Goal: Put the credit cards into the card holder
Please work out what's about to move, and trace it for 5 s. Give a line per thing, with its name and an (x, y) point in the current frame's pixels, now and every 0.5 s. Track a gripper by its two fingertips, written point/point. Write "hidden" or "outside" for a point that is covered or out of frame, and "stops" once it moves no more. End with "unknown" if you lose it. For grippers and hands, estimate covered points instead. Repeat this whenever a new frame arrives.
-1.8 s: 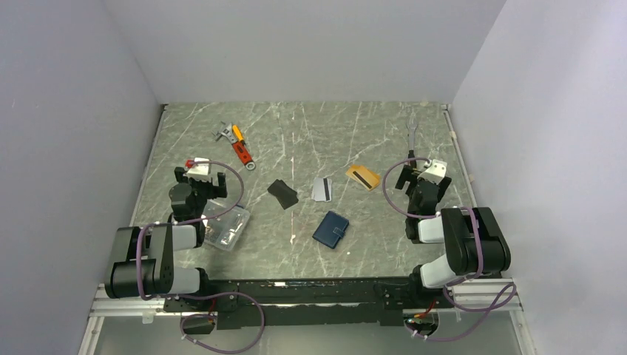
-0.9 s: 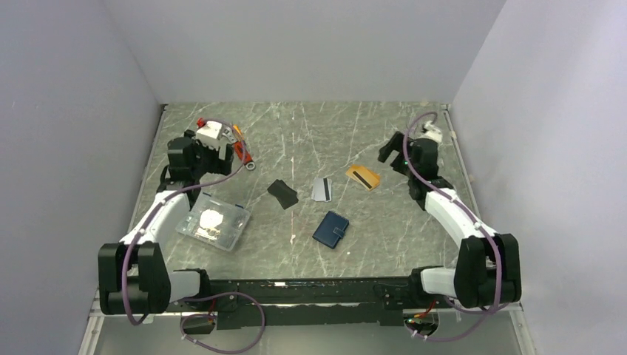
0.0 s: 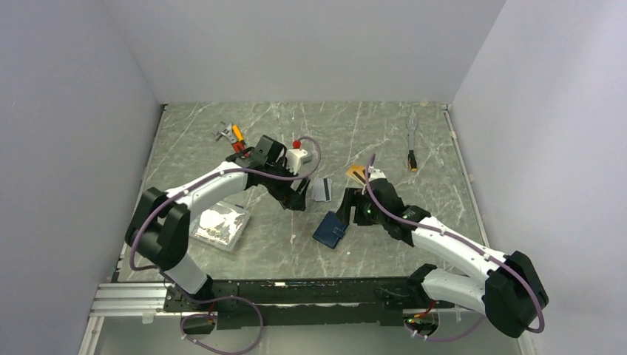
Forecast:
dark blue card holder: (331, 229) (331, 229) (331, 232) (331, 233) (333, 235) (333, 236) (336, 216) (317, 196) (313, 202) (322, 192) (325, 190)
robot's left gripper: (288, 194)/(304, 208) (301, 215)/(315, 225) (311, 217)/(324, 227) (318, 221)/(330, 230) (322, 223)/(327, 226) (326, 224)/(326, 224) (327, 211)/(327, 211) (314, 191)/(314, 191) (306, 199)/(306, 199) (313, 201)/(313, 201) (315, 202)/(315, 202)
robot's right gripper: (337, 213)/(357, 214) (338, 225)/(351, 226) (341, 226)/(344, 227) (341, 226)/(342, 226) (343, 226)/(343, 226) (338, 226)/(353, 228) (349, 210)/(364, 216) (351, 193)/(360, 199) (346, 182)/(352, 198) (341, 175)/(342, 194) (330, 171)/(327, 189)

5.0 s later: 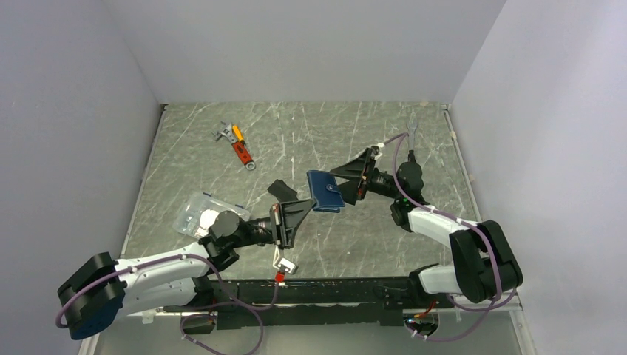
dark blue card holder: (325, 190) (327, 191) (327, 191) (326, 190) (320, 191) (313, 192) (305, 189) (297, 184) stops
robot's left gripper: (315, 203)/(315, 203) (316, 204)/(316, 204) (309, 162)/(317, 195) (290, 173)/(306, 192) (301, 181)/(310, 192) (302, 190)/(304, 192) (297, 186)/(298, 187) (292, 184)/(293, 184) stops
robot's right gripper: (330, 171)/(327, 189) (326, 176)/(325, 178) (330, 163)/(330, 164) (333, 169)/(333, 169) (317, 174)/(317, 174) (307, 175)/(307, 175) (317, 164)/(329, 157) (296, 196)/(309, 185) (299, 185)/(308, 178) (295, 186)/(303, 181) (298, 180)/(298, 180)

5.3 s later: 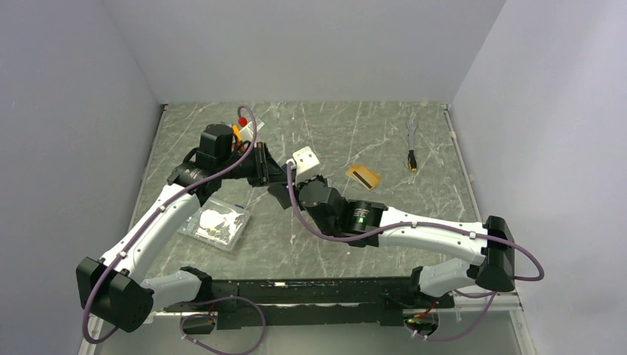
dark blue card holder: (292, 183) (296, 183) (300, 184) (298, 184) (295, 183) (297, 183) (299, 184) (312, 202) (329, 225) (327, 230) (324, 235)
robot's left gripper: (291, 180)/(292, 180) (292, 181)/(293, 181) (293, 183)/(294, 183) (291, 183)/(293, 183) (291, 181)/(293, 180) (292, 179)/(293, 179) (293, 183)/(294, 182) (303, 197)/(304, 197) (325, 218)/(327, 220) (311, 223)/(319, 236) (279, 173)/(292, 191)
robot's right gripper: (299, 178)/(299, 178) (314, 173)/(314, 173) (316, 181)/(336, 172) (298, 190)/(316, 176) (299, 178)/(303, 175) (303, 174)/(304, 174) (317, 166)/(318, 166) (329, 168)/(353, 162) (357, 176)/(380, 178) (356, 184)/(377, 187) (331, 168)/(348, 169)

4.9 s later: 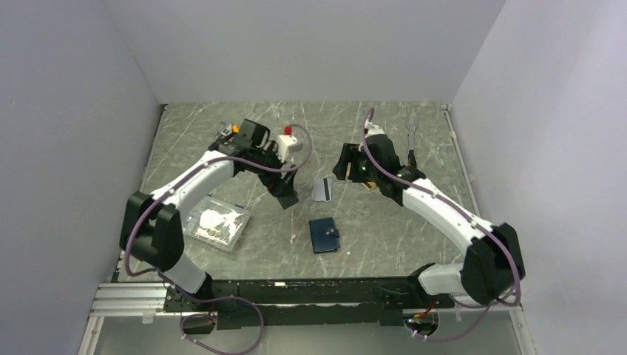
robot's left gripper: (283, 179)/(295, 196) (254, 181)/(274, 187) (260, 180)/(278, 182) (271, 182)/(282, 184) (276, 183)/(279, 184) (278, 183)/(278, 183) (277, 182)/(277, 182) (282, 177)/(282, 177) stops
robot's right gripper: (334, 170)/(352, 171) (301, 169)/(312, 170) (292, 173)/(299, 174) (292, 183)/(301, 184) (293, 183)/(302, 185) (293, 183)/(303, 185) (291, 179)/(301, 181) (291, 173)/(299, 174) (288, 174)/(294, 175) (291, 177)/(295, 178) (291, 182)/(292, 183)

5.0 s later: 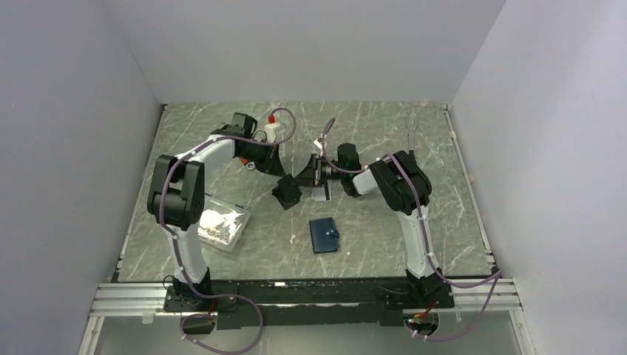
robot's left gripper: (286, 175)/(286, 175) (287, 173)/(287, 173) (277, 183)/(277, 184) (286, 192)/(286, 192) (284, 205)/(284, 205) (285, 205)/(285, 205) (286, 205)/(286, 205) (285, 205)/(285, 205) (276, 177)/(277, 180) (273, 170)/(282, 184) (284, 178)/(284, 185)

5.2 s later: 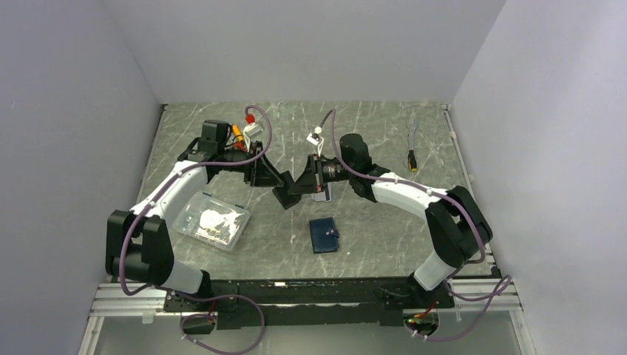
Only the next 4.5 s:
black credit card: (289, 184) (296, 180) (316, 198) (331, 229) (340, 224) (346, 233) hidden hidden hidden hidden
robot's left gripper: (284, 180)/(284, 184) (284, 179)/(284, 185) (297, 197)/(298, 207) (293, 200)/(295, 209) (299, 207)/(300, 218) (320, 227)/(316, 243) (334, 244)/(326, 261) (339, 240)/(331, 255) (335, 234)/(330, 245) (320, 217)/(317, 226)
robot's right gripper: (288, 191)/(288, 191) (298, 185)/(298, 185) (313, 216)/(313, 216) (331, 232)/(331, 232) (341, 227)/(341, 227) (347, 235)/(347, 235) stops

